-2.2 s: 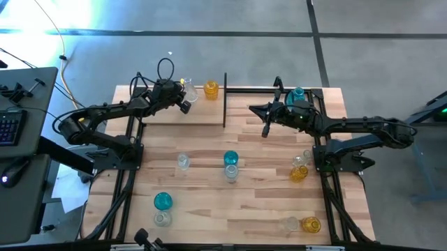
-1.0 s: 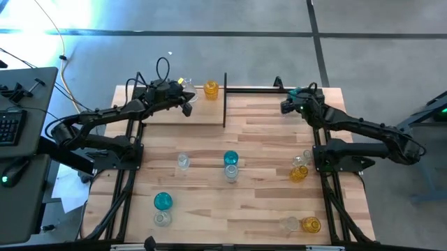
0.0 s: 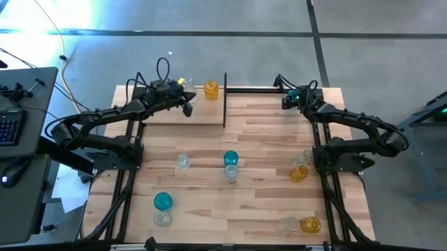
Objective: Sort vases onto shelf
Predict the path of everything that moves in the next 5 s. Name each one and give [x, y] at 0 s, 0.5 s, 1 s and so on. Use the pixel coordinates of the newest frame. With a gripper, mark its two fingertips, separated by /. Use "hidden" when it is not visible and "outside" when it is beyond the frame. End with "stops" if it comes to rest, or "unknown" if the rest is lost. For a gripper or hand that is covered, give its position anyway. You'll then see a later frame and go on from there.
teal glass vase: [295, 98] [295, 98] [295, 98] [292, 97] [286, 101] [280, 107] [277, 109] hidden [279, 109] [280, 111] hidden
robot's left gripper: [195, 94]/[195, 94] [196, 94]/[196, 94] [197, 96]/[197, 96] [197, 96]/[197, 96] [197, 96]/[197, 96] [198, 98]/[198, 98] [200, 102]/[200, 102] [199, 106]/[199, 106] stops
robot's right gripper: [291, 96]/[304, 95] [294, 93]/[300, 92] [296, 93]/[298, 93] [294, 100]/[298, 100] [291, 103]/[301, 101] [280, 106]/[288, 100] [274, 114]/[275, 103] [273, 116]/[272, 106] [275, 119]/[273, 111] [275, 116]/[275, 116] [281, 118]/[280, 110]

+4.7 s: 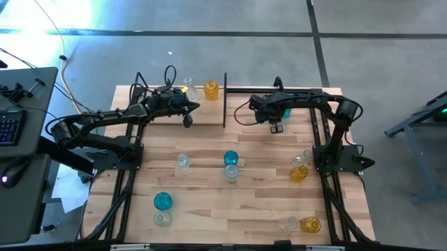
robot's right gripper: [275, 117]/[274, 115] [288, 116]/[288, 106] [291, 115]/[291, 115] [282, 118]/[282, 117] [275, 110]/[275, 100] stops

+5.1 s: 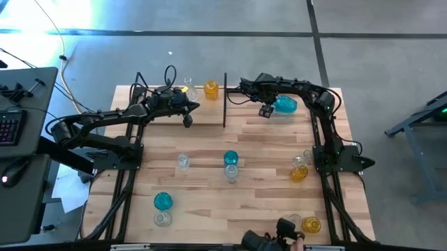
teal glass vase: [284, 104] [284, 104] [283, 104] [282, 105] [282, 105] [281, 104] [281, 104] [281, 104] [281, 105] [280, 110] [277, 125]
robot's right gripper: [273, 108]/[276, 97] [274, 106]/[276, 100] [274, 100]/[275, 97] [277, 100]/[278, 100] [266, 104]/[273, 98] [268, 101]/[274, 96] [283, 95]/[285, 92] [276, 103]/[276, 103] [285, 101]/[286, 100] [282, 106]/[282, 106] [279, 124]/[279, 124]

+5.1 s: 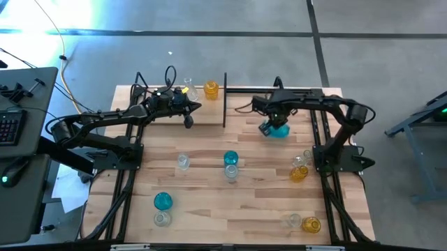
teal glass vase: [277, 129] [273, 138] [271, 146] [272, 146] [272, 146] [269, 142] [251, 130] [222, 124] [203, 132] [197, 136] [197, 138]
robot's left gripper: [201, 105]/[201, 105] [201, 105]/[201, 105] [201, 105]/[201, 105] [201, 105]/[201, 105] [201, 105]/[201, 105] [201, 105]/[201, 105] [201, 103]/[201, 103] [200, 98]/[200, 98] stops
robot's right gripper: [277, 128]/[277, 128] [273, 141]/[274, 140] [260, 148]/[259, 136] [260, 156]/[257, 145] [261, 155]/[260, 148] [258, 153]/[257, 147] [242, 134]/[243, 126] [206, 122]/[208, 114] [192, 132]/[194, 125] [189, 136]/[191, 129] [189, 139]/[192, 132]

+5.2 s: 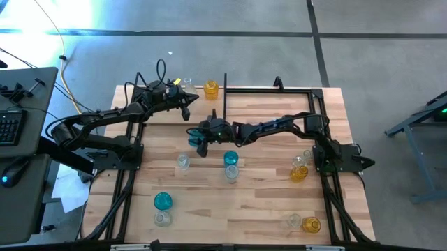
teal glass vase: [197, 138] [198, 139] [198, 139] [198, 139] [198, 139] [198, 139] [197, 139] [187, 128] [179, 110] [174, 91] [173, 91]
robot's left gripper: [199, 96]/[199, 96] [198, 96]/[198, 96] [200, 100]/[200, 100] [205, 111]/[205, 111] [199, 126]/[199, 129] [197, 129]/[198, 135] [195, 132]/[195, 135] [186, 126]/[187, 126] [170, 94]/[170, 95] [171, 87]/[171, 87] [171, 86]/[171, 86]
robot's right gripper: [189, 139]/[192, 132] [187, 139]/[191, 128] [199, 139]/[201, 128] [223, 138]/[223, 137] [242, 131]/[242, 131] stops

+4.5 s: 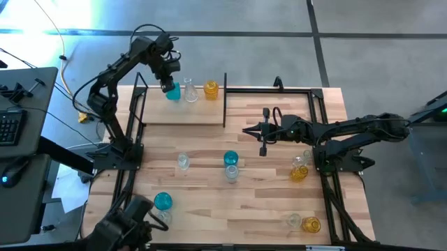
robot's left gripper: [171, 86]/[171, 87] [171, 86]/[171, 86] [172, 87]/[172, 88] [171, 86]/[172, 89] [169, 83]/[170, 86] [164, 79]/[166, 82] [175, 108]/[175, 108] [173, 102]/[173, 102] [172, 98]/[172, 98] stops

